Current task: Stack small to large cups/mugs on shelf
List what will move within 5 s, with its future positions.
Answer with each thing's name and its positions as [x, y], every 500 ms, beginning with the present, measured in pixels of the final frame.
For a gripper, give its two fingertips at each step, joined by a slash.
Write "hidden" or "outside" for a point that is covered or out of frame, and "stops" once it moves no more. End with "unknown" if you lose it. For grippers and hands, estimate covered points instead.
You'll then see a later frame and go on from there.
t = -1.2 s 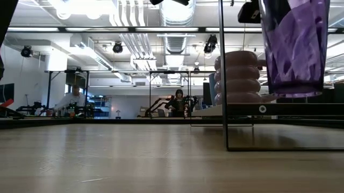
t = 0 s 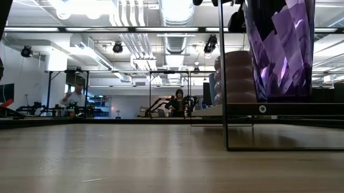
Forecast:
robot's left gripper: outside outside outside outside outside outside outside [87, 8]/[85, 2] [88, 26]/[86, 21] [91, 54]/[91, 51] [91, 57]/[92, 55]
robot's right gripper: [266, 36]/[264, 38] [259, 7]/[256, 13] outside outside outside outside [273, 14]/[272, 17] [271, 37]/[271, 41] [265, 56]/[265, 59] [264, 60]/[264, 63] [264, 60]/[264, 63]

